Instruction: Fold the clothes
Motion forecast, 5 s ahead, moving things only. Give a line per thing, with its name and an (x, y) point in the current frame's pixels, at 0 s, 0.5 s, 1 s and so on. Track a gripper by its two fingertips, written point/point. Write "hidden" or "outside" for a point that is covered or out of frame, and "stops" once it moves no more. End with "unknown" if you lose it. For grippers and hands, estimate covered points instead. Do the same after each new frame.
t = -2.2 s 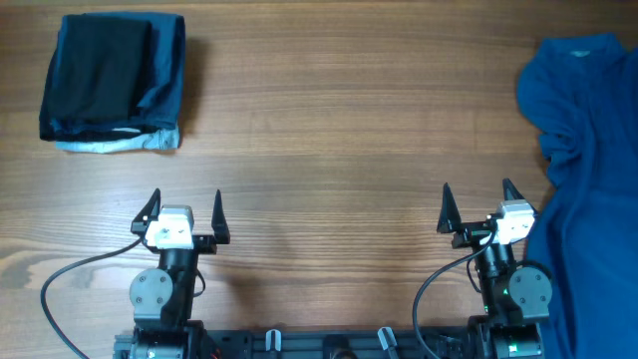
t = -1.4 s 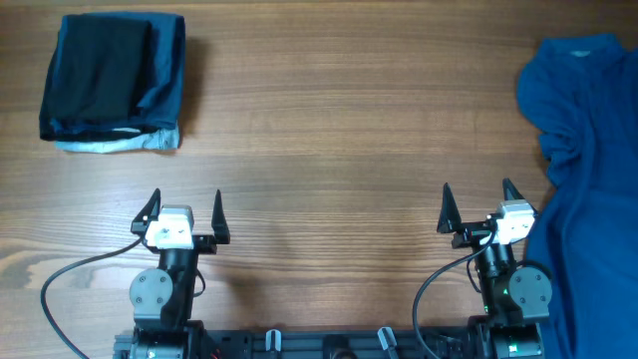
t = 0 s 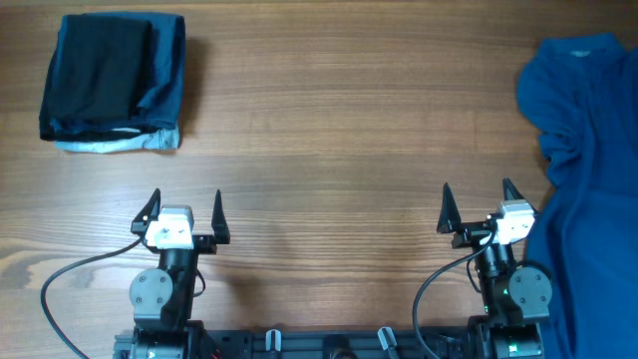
blue polo shirt: (594, 191) (594, 191) (594, 191) (594, 191) (594, 191) (594, 191) (594, 191) (590, 191) (536, 174) (530, 172) (530, 172)
robot's right gripper: (448, 186)/(502, 180) (448, 186)/(502, 180) (462, 183)/(520, 175) (481, 94)/(545, 99) (523, 97)/(559, 102) (525, 125)/(549, 134) (530, 134)/(553, 145) (483, 120)/(500, 127) (316, 139)/(338, 134) (378, 79)/(418, 80) (497, 72)/(543, 93)

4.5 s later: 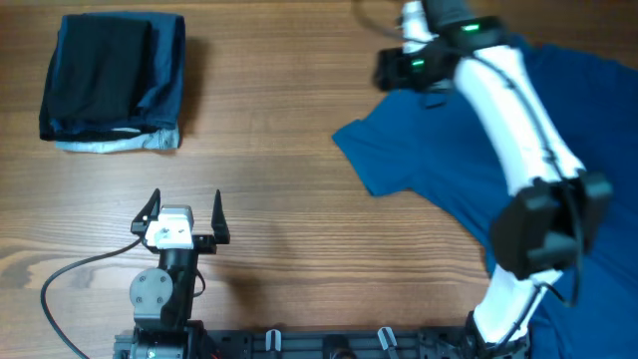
blue polo shirt: (530, 172) (530, 172) (530, 172) (530, 172) (530, 172) (530, 172) (530, 172) (530, 172) (530, 172) (524, 170) (494, 163)
robot's left gripper: (160, 191)/(215, 192) (159, 180)/(218, 185) (205, 86)/(260, 108) (354, 60)/(389, 87) (408, 123)/(408, 123) (378, 113)/(378, 113) (303, 97)/(303, 97) (327, 115)/(349, 129) (340, 117)/(359, 134) (351, 131)/(351, 131) (290, 113)/(290, 113)
robot's right gripper: (378, 79)/(418, 80) (497, 72)/(543, 93) (499, 62)/(546, 83) stops

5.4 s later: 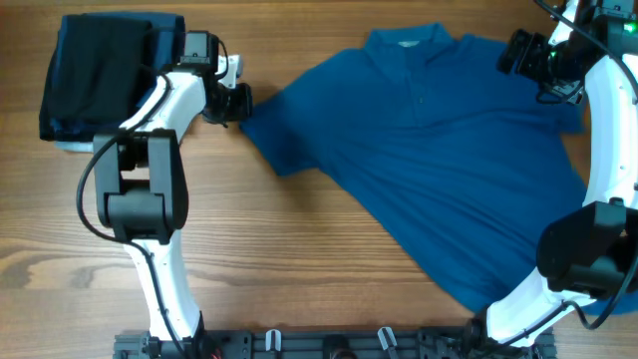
blue polo shirt: (453, 155) (437, 154) (428, 154) (428, 154) (428, 154) (428, 154) (417, 153) (399, 152) (382, 151) (375, 151) (375, 151)
robot's left gripper: (248, 114)/(249, 114) (224, 131)/(224, 131) (195, 120)/(242, 112) (302, 30)/(346, 51) (289, 60)/(323, 76) (290, 70)/(309, 79) (282, 78)/(282, 78) (223, 84)/(224, 84) (220, 25)/(274, 25) (220, 30)/(274, 30) (220, 30)/(274, 30)
robot's right gripper: (499, 62)/(546, 83) (499, 62)/(546, 83) (499, 62)/(546, 83) (499, 62)/(546, 83) (499, 62)/(546, 83) (499, 62)/(546, 83) (499, 62)/(546, 83) (499, 62)/(546, 83) (503, 47)/(550, 68) (482, 46)/(482, 46) (462, 77)/(462, 77)

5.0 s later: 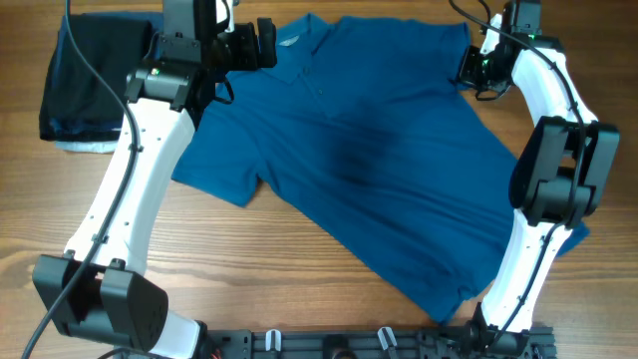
blue polo shirt: (375, 151) (375, 151) (376, 147) (380, 146) (380, 146) (380, 146) (382, 146) (397, 149) (408, 151) stops
robot's left gripper: (220, 30)/(274, 30) (220, 30)/(274, 30) (220, 30)/(274, 30) (220, 30)/(274, 30) (220, 31)/(274, 31) (220, 31)/(274, 31) (220, 31)/(274, 31) (220, 31)/(274, 31) (220, 31)/(274, 31) (221, 20)/(275, 20) (242, 7)/(293, 11)
robot's right gripper: (461, 76)/(462, 77) (460, 78)/(460, 79) (476, 49)/(477, 49) outside/(528, 4) (585, 129)/(586, 130) (548, 222)/(548, 223) (542, 225)/(542, 226) (585, 182)/(585, 182) (613, 124)/(624, 136) outside outside

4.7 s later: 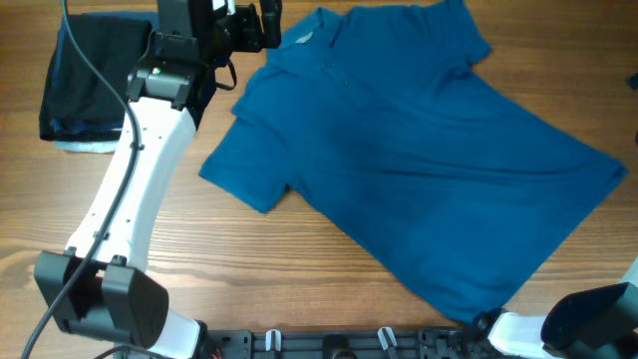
robot's left gripper: (226, 2)/(280, 4) (265, 12)/(307, 17) (294, 69)/(294, 69) (269, 72)/(269, 72) (251, 95)/(251, 95) (241, 76)/(243, 75) (197, 97)/(232, 83) (179, 121)/(220, 104) (184, 125)/(226, 109) (241, 85)/(259, 84) (261, 76)/(261, 76)
robot's right gripper: outside outside outside outside outside outside outside (617, 61)/outside (446, 155)/(486, 170) (475, 159)/(520, 183) (539, 179)/(539, 179)

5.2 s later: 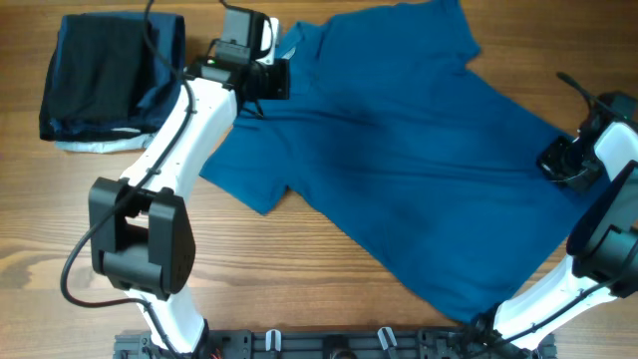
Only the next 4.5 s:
blue polo shirt: (405, 150) (411, 150) (421, 146) (428, 144) (428, 144) (428, 144) (415, 147) (400, 152) stops
robot's left gripper: (281, 79)/(281, 79) (304, 86)/(304, 86) (311, 66)/(311, 66) (316, 21)/(316, 21) (289, 55)/(289, 55) (287, 75)/(287, 75) (259, 94)/(259, 94) (229, 119)/(229, 119) (222, 132)/(224, 131) (258, 226)/(258, 226)
robot's right gripper: (550, 178)/(550, 178) (590, 162)/(590, 162) (609, 134)/(609, 134) (634, 52)/outside stops

